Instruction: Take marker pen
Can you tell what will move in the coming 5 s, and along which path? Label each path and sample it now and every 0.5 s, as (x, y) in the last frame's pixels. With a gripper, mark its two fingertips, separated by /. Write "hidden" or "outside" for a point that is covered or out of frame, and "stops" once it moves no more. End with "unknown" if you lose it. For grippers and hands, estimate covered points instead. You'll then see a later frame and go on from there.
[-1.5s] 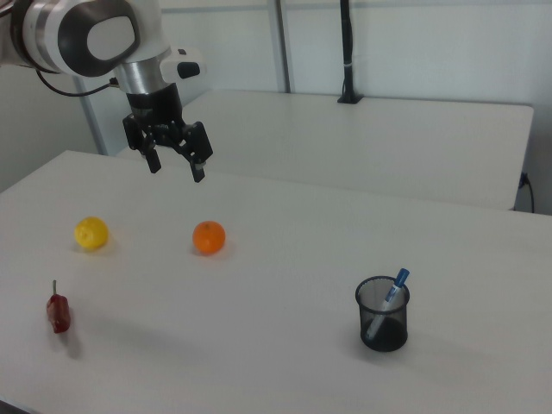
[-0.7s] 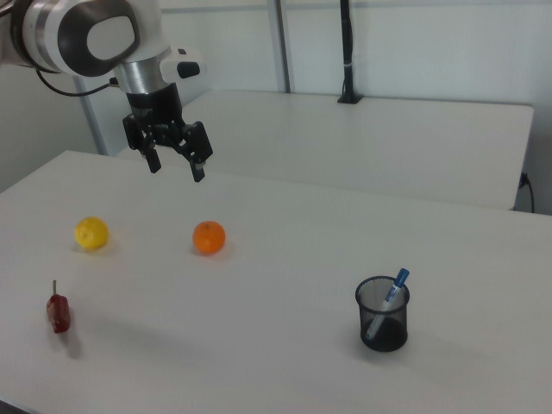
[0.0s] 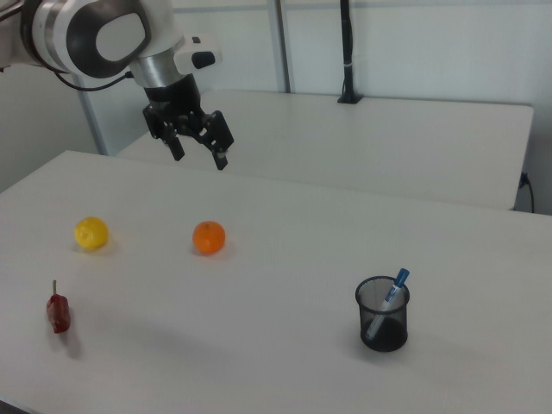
blue and white marker pen: (387, 304) (387, 304) (387, 304) (387, 304) (387, 304) (387, 304) (387, 304) (386, 304) (373, 278) (356, 239) (338, 200)
gripper: (221, 167)/(181, 159) (294, 161)/(258, 150) (352, 193)/(320, 179) (388, 228)/(362, 214) (406, 249)/(383, 236) (409, 272)/(385, 258) (411, 278)/(391, 267) (407, 277)/(401, 274) (414, 267)/(408, 264) (420, 206)/(413, 202) (370, 161)/(364, 158)

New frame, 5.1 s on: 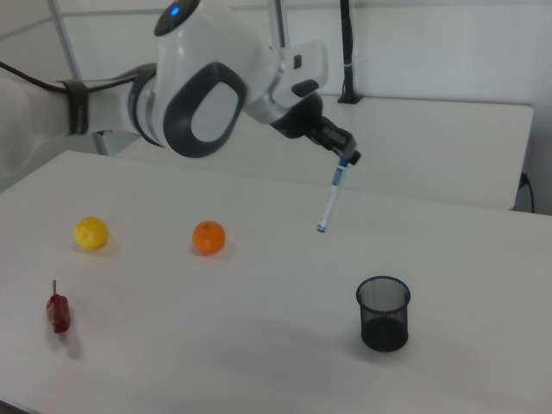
blue and white marker pen: (334, 191) (269, 205) (204, 219) (154, 238) (135, 260) (138, 266) (141, 272) stops
gripper: (355, 158)/(349, 155) (282, 165)/(276, 163) (213, 191)/(207, 189) (176, 215)/(170, 213) (156, 238)/(150, 237) (157, 249)/(151, 247) (158, 251)/(152, 250) (167, 253)/(145, 247) (168, 234)/(137, 226) (155, 202)/(123, 190) (144, 188)/(111, 174)

